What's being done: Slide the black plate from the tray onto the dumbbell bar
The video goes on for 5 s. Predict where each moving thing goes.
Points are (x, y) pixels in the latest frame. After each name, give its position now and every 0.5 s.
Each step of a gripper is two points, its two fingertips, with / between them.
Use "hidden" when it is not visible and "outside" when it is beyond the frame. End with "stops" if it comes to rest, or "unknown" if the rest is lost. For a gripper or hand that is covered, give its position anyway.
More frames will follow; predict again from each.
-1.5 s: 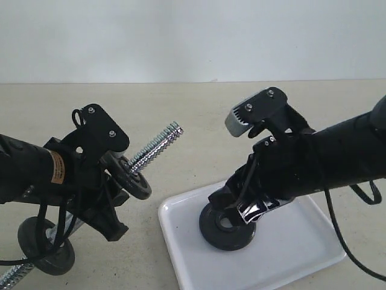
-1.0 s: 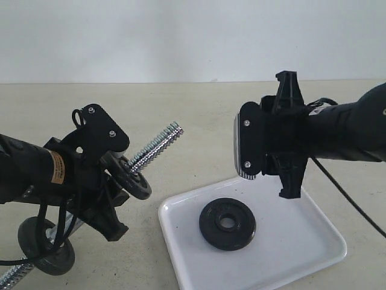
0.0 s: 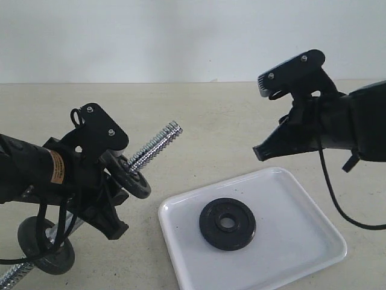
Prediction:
black weight plate: (227, 224) (227, 224) (227, 224) (227, 224) (227, 224) (227, 224) (227, 224) (224, 225) (209, 229) (202, 223) (201, 221)
robot's right gripper: (285, 131)/(294, 126) (284, 154)/(290, 146) (338, 43)/(343, 32) (201, 47)/(212, 47) (150, 152)/(155, 153) (207, 158)/(207, 158) (213, 183)/(242, 165) (214, 227)/(255, 209) (186, 232)/(227, 209) (186, 237)/(225, 213) (186, 238)/(225, 213)

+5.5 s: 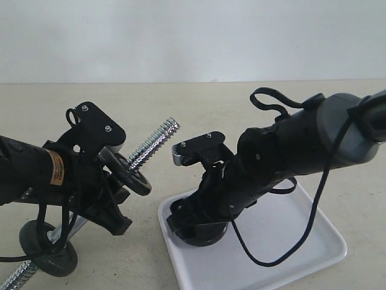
black weight plate: (200, 221) (200, 221) (200, 222) (200, 222) (199, 224) (203, 237) (206, 243) (207, 245) (208, 248) stops
robot's right gripper: (184, 235)/(225, 213) (181, 231)/(223, 214) (180, 229)/(223, 214) (180, 230)/(222, 213) (180, 233)/(220, 212) (176, 245)/(216, 221) (201, 254)/(240, 225) (204, 250)/(243, 222) (197, 256)/(246, 226) (177, 248)/(231, 223) (166, 255)/(224, 231)

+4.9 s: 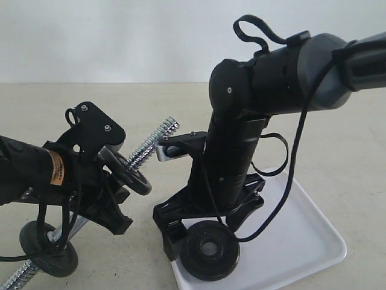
robot's right gripper: (170, 253)/(227, 228) (154, 279)/(210, 242) (172, 276)/(224, 236) (197, 269)/(248, 227) (195, 289)/(249, 249) (168, 276)/(224, 243) (181, 263)/(232, 227) (183, 259)/(234, 223) (190, 274)/(238, 236) (189, 272)/(238, 235) (188, 270)/(238, 234)

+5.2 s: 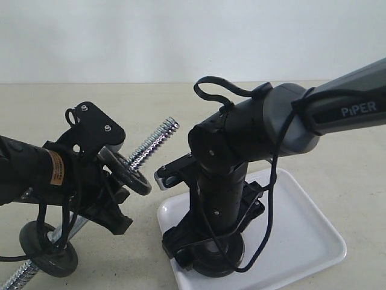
black weight plate: (215, 248) (215, 247) (215, 247) (215, 247) (215, 246) (218, 219) (243, 188) (257, 151) (248, 124) (225, 131) (212, 138)
threaded dumbbell bar with plates: (88, 208) (88, 208) (88, 208) (88, 209) (88, 209) (88, 209) (88, 210) (88, 211) (88, 215) (89, 224) (82, 221)
robot's left gripper: (118, 185)/(128, 195) (118, 185)/(128, 195) (118, 185)/(128, 195) (118, 185)/(128, 195) (117, 185)/(128, 195) (117, 186)/(128, 196) (117, 186)/(127, 196) (118, 186)/(127, 198) (119, 189)/(126, 203) (126, 202)/(132, 217) (112, 194)/(120, 209)
robot's right gripper: (188, 270)/(237, 234) (191, 267)/(234, 236) (192, 268)/(235, 237) (192, 268)/(235, 236) (191, 262)/(232, 229) (189, 230)/(233, 196) (231, 201)/(274, 160) (220, 156)/(276, 125) (206, 116)/(271, 97) (181, 126)/(248, 114) (164, 132)/(232, 120)

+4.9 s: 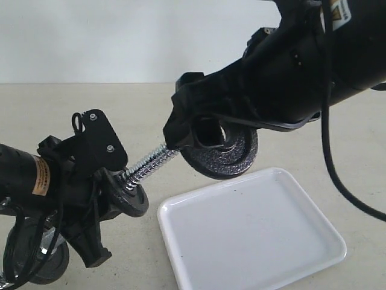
black weight plate: (218, 138) (197, 136) (208, 132) (197, 153) (188, 160) (188, 150) (194, 143) (189, 144) (176, 149) (175, 144) (174, 139)
threaded dumbbell bar with plates: (81, 219) (85, 226) (86, 228) (87, 229) (86, 228) (82, 229) (77, 227) (74, 225) (74, 224) stops
robot's left gripper: (113, 194)/(120, 210) (118, 199)/(125, 215) (120, 201)/(126, 217) (120, 200)/(127, 216) (120, 200)/(127, 216) (122, 201)/(129, 217) (107, 198)/(114, 214) (104, 194)/(113, 210) (105, 193)/(114, 209) (104, 190)/(113, 206) (103, 190)/(112, 206)
robot's right gripper: (175, 133)/(242, 119) (147, 134)/(214, 122) (173, 114)/(229, 117) (157, 142)/(207, 149) (154, 146)/(201, 150) (152, 136)/(199, 140) (180, 129)/(222, 137) (155, 122)/(194, 140) (152, 128)/(187, 144) (148, 103)/(184, 120) (149, 117)/(185, 134)

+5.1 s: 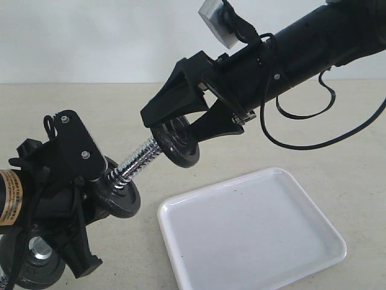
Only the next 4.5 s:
black weight plate: (174, 138) (174, 139) (172, 143) (167, 146) (165, 147) (160, 153) (141, 174) (140, 173) (138, 162) (143, 164)
threaded dumbbell bar with plates: (72, 222) (71, 220) (74, 217) (81, 211) (84, 209) (85, 210) (89, 213) (89, 213) (91, 206) (95, 208)
robot's left gripper: (103, 190)/(112, 205) (102, 186)/(111, 202) (102, 184)/(110, 200) (120, 174)/(128, 191) (120, 175)/(128, 191) (122, 175)/(129, 192) (126, 177)/(133, 194) (126, 177)/(133, 194) (121, 170)/(130, 186) (126, 176)/(135, 190)
robot's right gripper: (149, 117)/(185, 134) (149, 116)/(184, 133) (148, 121)/(182, 138) (138, 131)/(173, 145) (138, 132)/(174, 145) (134, 127)/(174, 143) (133, 117)/(173, 131) (167, 107)/(168, 107) (228, 123)/(230, 122) (247, 176)/(249, 176)

